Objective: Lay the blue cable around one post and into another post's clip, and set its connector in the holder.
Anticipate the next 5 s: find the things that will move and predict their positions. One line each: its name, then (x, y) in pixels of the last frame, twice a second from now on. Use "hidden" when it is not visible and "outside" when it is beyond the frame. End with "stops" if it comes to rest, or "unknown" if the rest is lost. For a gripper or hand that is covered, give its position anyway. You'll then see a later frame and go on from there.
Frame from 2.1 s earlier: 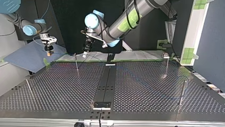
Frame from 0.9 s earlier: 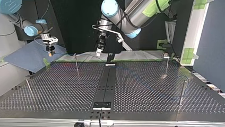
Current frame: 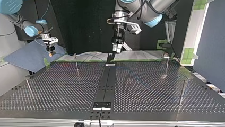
blue cable: (133, 74) (133, 74) (133, 74) (133, 74) (133, 74) (133, 74) (132, 74) (132, 74) (130, 74) (127, 74) (125, 74)
robot's left gripper: (116, 51) (124, 44) (133, 36) (134, 30) (129, 31) (128, 32) (129, 32) stops
robot's right gripper: (52, 54) (53, 54) (53, 54) (53, 54) (53, 54) (51, 55) (52, 59) (57, 65) (53, 70) (50, 72) (45, 74)

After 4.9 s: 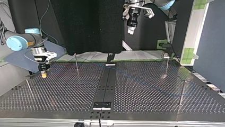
blue cable: (126, 74) (124, 75) (122, 74) (121, 73) (119, 73) (118, 72) stops
robot's right gripper: (46, 74) (41, 76) (36, 75) (33, 72) (25, 69) (21, 71) (27, 71) (26, 72) (27, 73) (28, 73) (29, 74)

